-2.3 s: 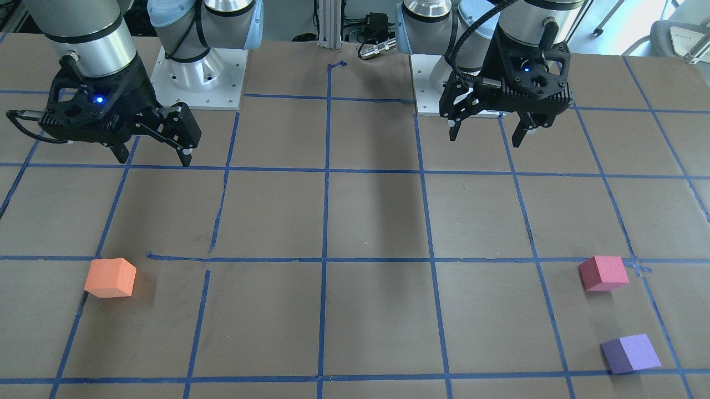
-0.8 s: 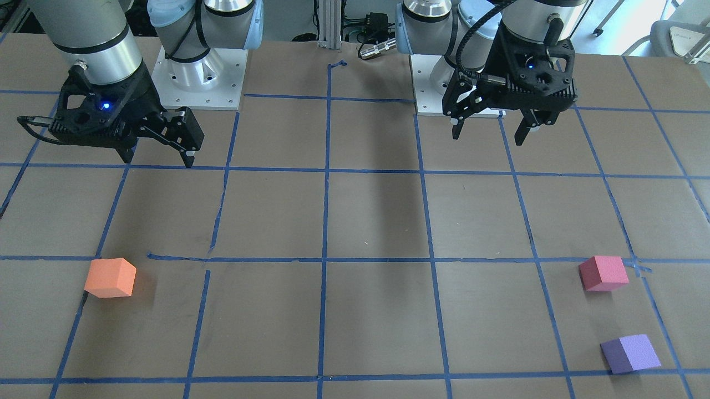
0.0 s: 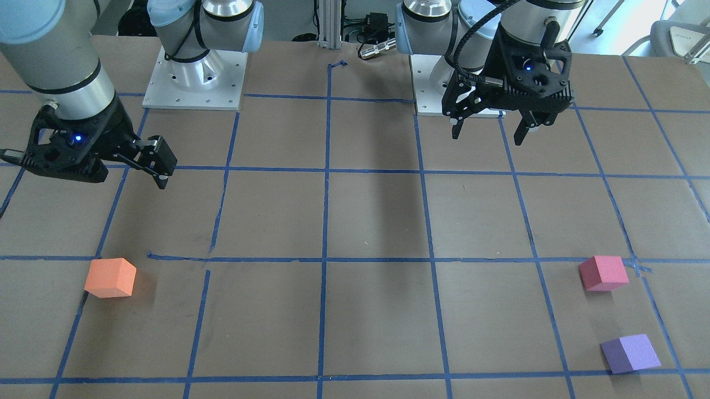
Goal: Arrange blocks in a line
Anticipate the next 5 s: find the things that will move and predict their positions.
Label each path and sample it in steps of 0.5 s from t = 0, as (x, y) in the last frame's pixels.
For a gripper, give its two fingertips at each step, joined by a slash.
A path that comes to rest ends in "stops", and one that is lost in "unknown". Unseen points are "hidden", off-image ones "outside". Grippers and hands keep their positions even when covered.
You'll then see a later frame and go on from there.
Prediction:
orange block: (111, 278) (111, 278) (111, 278) (111, 278) (111, 278) (112, 278) (129, 282) (156, 285) (257, 284) (317, 284) (333, 285)
robot's right gripper: (161, 184)/(105, 177) (118, 222)/(64, 214) (119, 257)/(68, 261) (121, 268)/(73, 276) (126, 271)/(81, 278) (125, 276)/(91, 280) (124, 281)/(94, 282) (204, 277)/(174, 275) (292, 273)/(264, 271) (339, 280)/(311, 277) (359, 283)/(334, 279)

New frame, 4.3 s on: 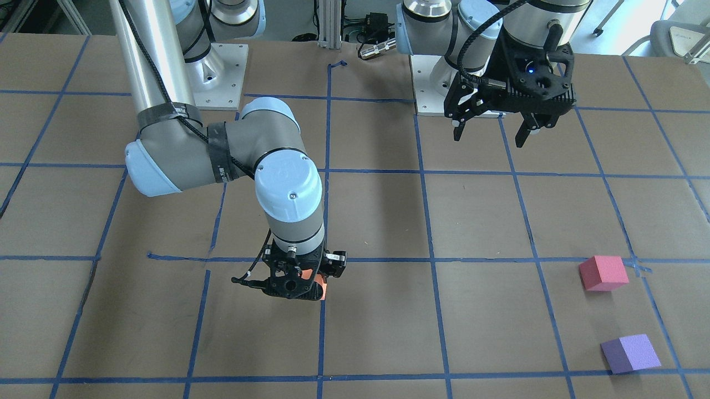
orange block: (309, 284) (325, 285) (341, 286) (348, 286) (348, 286) (348, 286) (348, 286) (348, 286) (348, 286) (348, 286) (363, 292)
robot's left gripper: (514, 145)/(458, 139) (513, 148)/(457, 142) (514, 148)/(459, 142) (513, 149)/(457, 142) (511, 146)/(456, 139) (506, 146)/(451, 140) (499, 154)/(445, 146) (444, 209)/(394, 203) (384, 254)/(339, 248) (368, 273)/(326, 268) (362, 279)/(330, 276)
robot's right gripper: (322, 277)/(294, 274) (354, 283)/(328, 279) (361, 283)/(334, 279) (369, 283)/(326, 276) (325, 274)/(275, 270) (233, 234)/(178, 231) (153, 232)/(95, 225) (137, 206)/(77, 197) (159, 190)/(98, 185) (174, 172)/(113, 169) (186, 167)/(128, 166)

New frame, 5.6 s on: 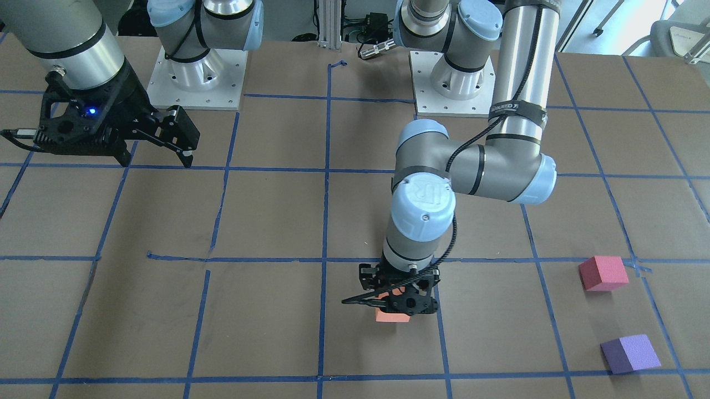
orange block: (393, 304) (467, 304) (539, 305) (579, 309) (619, 312) (632, 311) (624, 308) (616, 307) stops
robot's left gripper: (404, 292)/(378, 292) (496, 296)/(473, 299) (565, 289)/(541, 292) (615, 285)/(591, 287) (640, 299)/(616, 300) (639, 301)/(617, 301) (629, 299)/(608, 299) (624, 300)/(599, 299) (638, 292)/(599, 291) (626, 260)/(581, 256) (556, 236)/(503, 228)

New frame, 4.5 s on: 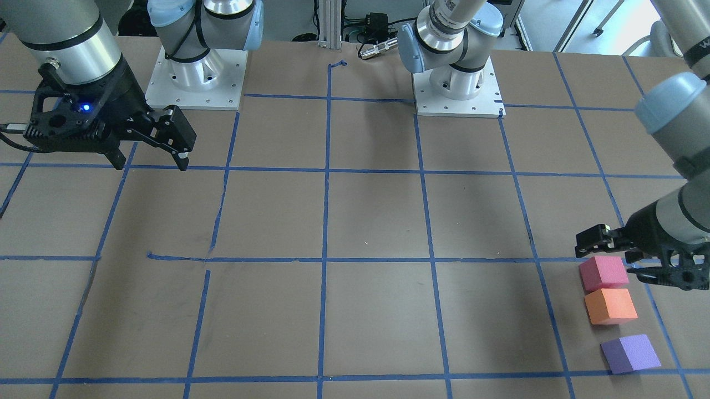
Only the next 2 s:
robot's left gripper: (622, 259)/(576, 254) (550, 234)/(498, 225) (502, 196)/(448, 187) (500, 174)/(446, 165) (500, 164)/(446, 155)
robot's right gripper: (183, 166)/(125, 165) (184, 166)/(125, 165) (183, 163)/(125, 162) (172, 161)/(112, 157) (173, 161)/(114, 157)

